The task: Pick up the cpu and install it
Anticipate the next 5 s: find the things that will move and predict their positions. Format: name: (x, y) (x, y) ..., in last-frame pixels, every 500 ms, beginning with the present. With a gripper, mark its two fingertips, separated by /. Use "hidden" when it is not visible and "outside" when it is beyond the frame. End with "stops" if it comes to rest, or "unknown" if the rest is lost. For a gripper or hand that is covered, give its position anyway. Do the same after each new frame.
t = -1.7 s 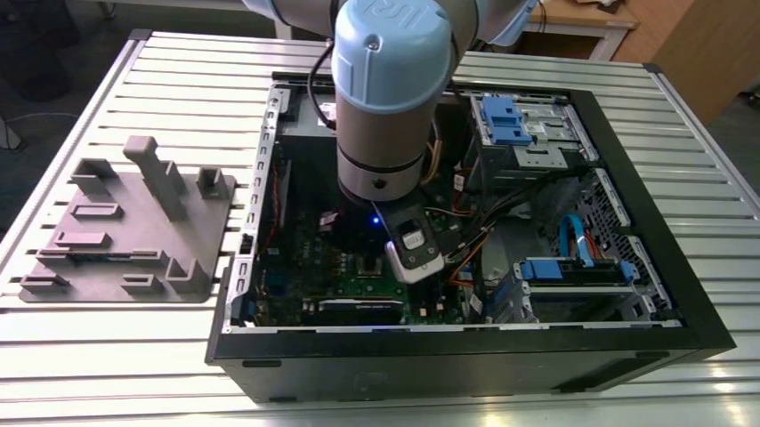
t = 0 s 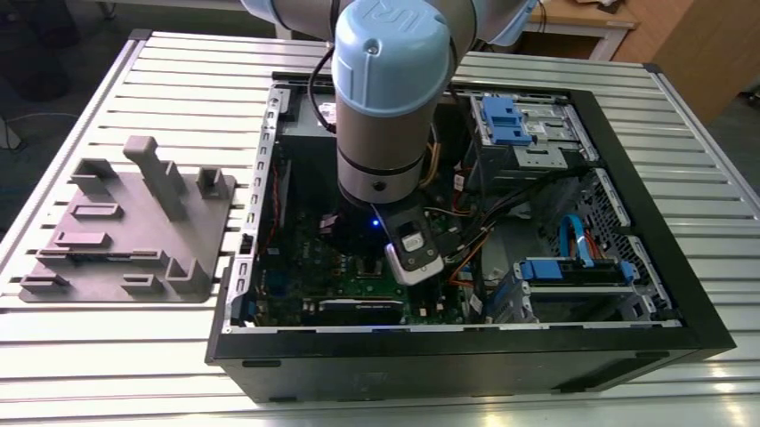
gripper: (374, 270)/(374, 270) (374, 270)/(374, 270) (374, 267)/(374, 267) (375, 263)/(375, 263) (375, 263)/(375, 263) (375, 263)/(375, 263) (376, 263)/(375, 263) (381, 261)/(380, 261) (393, 262)/(393, 262) (402, 261)/(401, 261) (402, 258)/(402, 258)

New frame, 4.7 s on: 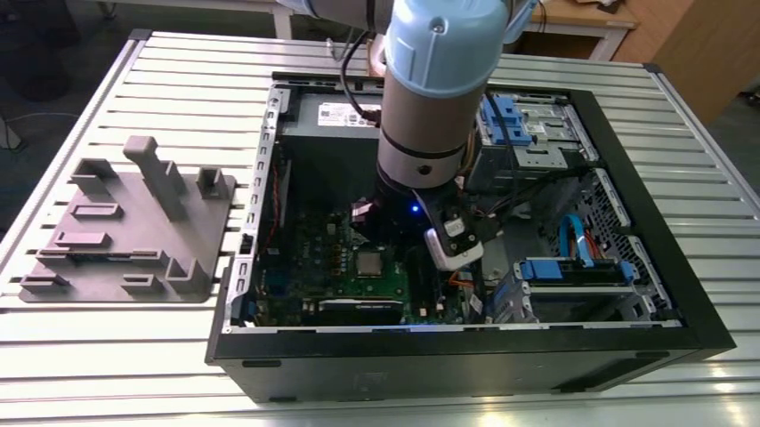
gripper: (402, 259)/(402, 259) (402, 258)/(402, 258) (402, 258)/(401, 258) (402, 258)/(402, 258) (401, 255)/(401, 255) (401, 250)/(401, 250) (400, 244)/(400, 244) stops

